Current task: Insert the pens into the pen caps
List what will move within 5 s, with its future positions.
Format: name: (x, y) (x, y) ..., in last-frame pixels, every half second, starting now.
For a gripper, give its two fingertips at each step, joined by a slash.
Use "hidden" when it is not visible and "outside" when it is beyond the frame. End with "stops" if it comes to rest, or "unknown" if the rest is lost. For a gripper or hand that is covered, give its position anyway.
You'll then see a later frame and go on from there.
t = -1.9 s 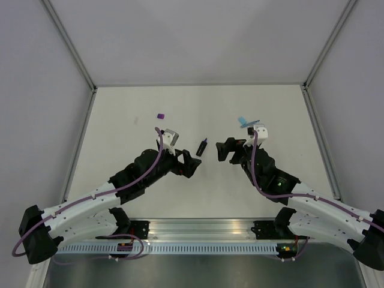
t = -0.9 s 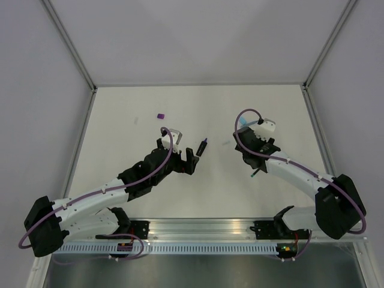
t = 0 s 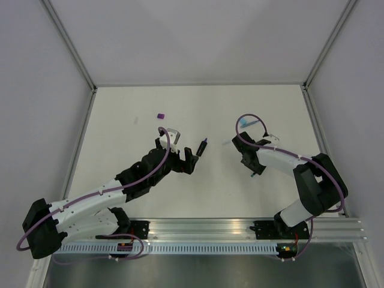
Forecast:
thin green pen: (260, 168) (257, 166) (241, 157) (217, 159) (198, 163) (194, 167) (194, 169) (203, 152) (223, 147) (232, 146) (232, 146)
robot's left gripper: (179, 150)/(197, 156) (179, 150)/(197, 157) (180, 151)/(198, 157) (184, 153)/(196, 156) (188, 153)/(196, 157) (194, 155)/(195, 155) (197, 158)/(197, 158) (186, 149)/(198, 152) (155, 109)/(173, 107) (133, 107)/(145, 106) (135, 116)/(144, 116)
robot's right gripper: (251, 164)/(260, 170) (257, 166)/(261, 169) (248, 162)/(248, 162) (207, 159)/(207, 159) (199, 163)/(199, 163) (194, 168)/(194, 168) (191, 174)/(194, 172) (197, 164)/(197, 164) (222, 152)/(222, 152) (227, 149)/(227, 149) (227, 150)/(227, 150)

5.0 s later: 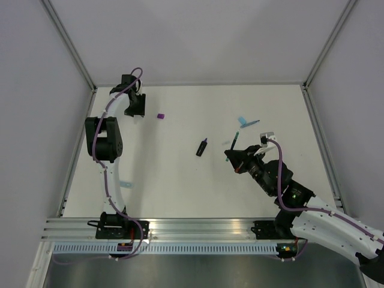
thin green pen: (232, 146) (232, 147) (232, 147) (233, 147) (227, 148) (211, 155) (204, 159) stops
small clear pen cap: (136, 121) (136, 121) (136, 121) (136, 122) (151, 131) (190, 131) (203, 135) (203, 137) stops
robot's left gripper: (134, 116)/(143, 117) (135, 119)/(144, 119) (136, 120)/(141, 121) (136, 120)/(138, 120) (147, 132)/(149, 132) (186, 121)/(187, 121) (204, 134)/(204, 135) (203, 135)/(203, 136) stops
robot's right gripper: (227, 150)/(227, 150) (226, 151)/(226, 151) (226, 151)/(226, 151) (227, 151)/(227, 151) (224, 153)/(224, 153) (206, 160)/(206, 160) (200, 165)/(200, 165) stops

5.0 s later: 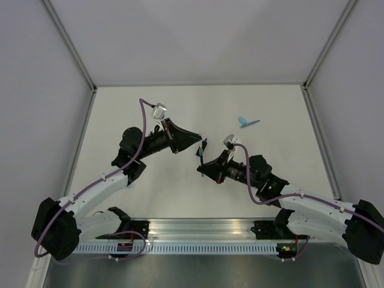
thin green pen: (202, 161) (202, 160) (203, 160) (205, 161) (206, 163) (207, 161) (206, 162) (205, 163) (206, 163) (204, 158) (203, 153)
small clear pen cap: (200, 138) (200, 139) (202, 141) (203, 142) (205, 147) (206, 145) (205, 146) (204, 148) (203, 148) (201, 143) (200, 138)
robot's left gripper: (200, 135)/(201, 136) (201, 136)/(201, 137) (203, 139)/(204, 139) (204, 140)/(205, 141) (206, 145)/(207, 146) (207, 150)/(210, 157) (208, 143)/(211, 151) (209, 142)/(211, 147) (208, 145)/(208, 145) (206, 141)/(206, 141) (204, 136)/(204, 136)
robot's right gripper: (198, 167)/(198, 167) (199, 167)/(199, 167) (200, 166)/(200, 166) (201, 167)/(201, 167) (203, 169)/(203, 169) (204, 167)/(204, 167) (202, 169)/(202, 169) (202, 170)/(202, 170) (203, 170)/(203, 170) (203, 163)/(203, 163) (202, 158)/(202, 158)

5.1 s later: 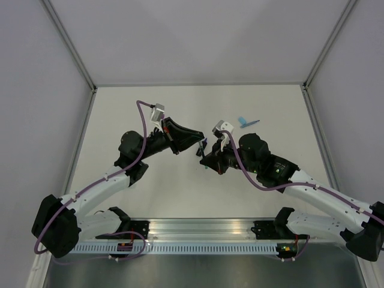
thin green pen: (203, 152) (204, 153) (210, 159) (216, 163) stops
small clear pen cap: (200, 137) (202, 137) hidden hidden (212, 150) stops
robot's left gripper: (204, 136)/(204, 136) (195, 139)/(204, 147) (172, 146)/(187, 148) (168, 146)/(184, 146) (168, 146)/(184, 146) (168, 146)/(185, 147) (170, 148)/(186, 149) (159, 147)/(175, 140) (132, 174)/(141, 158) (124, 184)/(130, 167) (125, 190)/(129, 176)
robot's right gripper: (201, 159)/(201, 159) (203, 160)/(203, 160) (212, 169)/(212, 169) (216, 168)/(217, 168) (212, 169)/(215, 169) (215, 150)/(219, 150) (229, 128)/(233, 129) (221, 150)/(224, 151) (217, 152)/(219, 152) stops

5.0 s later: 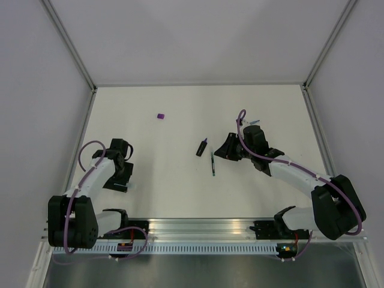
light blue highlighter: (124, 184) (124, 184) (125, 182) (140, 169) (182, 160) (198, 162) (200, 164) (200, 164) (202, 164) (207, 164) (209, 164)
robot's left gripper: (125, 190)/(129, 176) (127, 193)/(130, 179) (128, 187)/(129, 183) (144, 172)/(146, 169) (188, 161)/(190, 161) (198, 170)/(201, 170) (199, 171)/(201, 171) (199, 170)/(202, 170) (201, 171)/(209, 175) (206, 170)/(206, 181) (210, 176)/(210, 180)
robot's right gripper: (215, 153)/(218, 154) (215, 153)/(218, 154) (215, 153)/(217, 154) (211, 154)/(215, 154) (209, 151)/(216, 150) (205, 155)/(212, 154) (203, 154)/(211, 153) (197, 159)/(203, 158) (199, 158)/(199, 158) (205, 157)/(205, 157) (206, 158)/(206, 158)

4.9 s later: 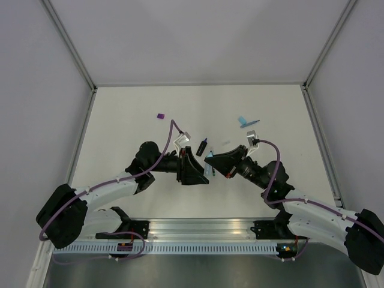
light blue highlighter: (209, 164) (208, 164) (207, 164) (206, 164) (206, 164) (201, 162) (194, 161) (189, 160) stops
robot's left gripper: (209, 175)/(209, 181) (212, 178)/(212, 180) (211, 178)/(212, 180) (212, 176)/(212, 177) (211, 174)/(211, 175) (206, 171)/(207, 172) (200, 170)/(200, 171) (193, 165)/(193, 166) stops
robot's right gripper: (206, 158)/(206, 158) (205, 158)/(205, 158) (203, 159)/(203, 159) (202, 158)/(202, 158) (204, 158)/(207, 155) (225, 123)/(233, 125) (246, 97)/(255, 96) (240, 116)/(247, 114) (237, 118)/(245, 117) (236, 121)/(243, 119) (229, 125)/(236, 124)

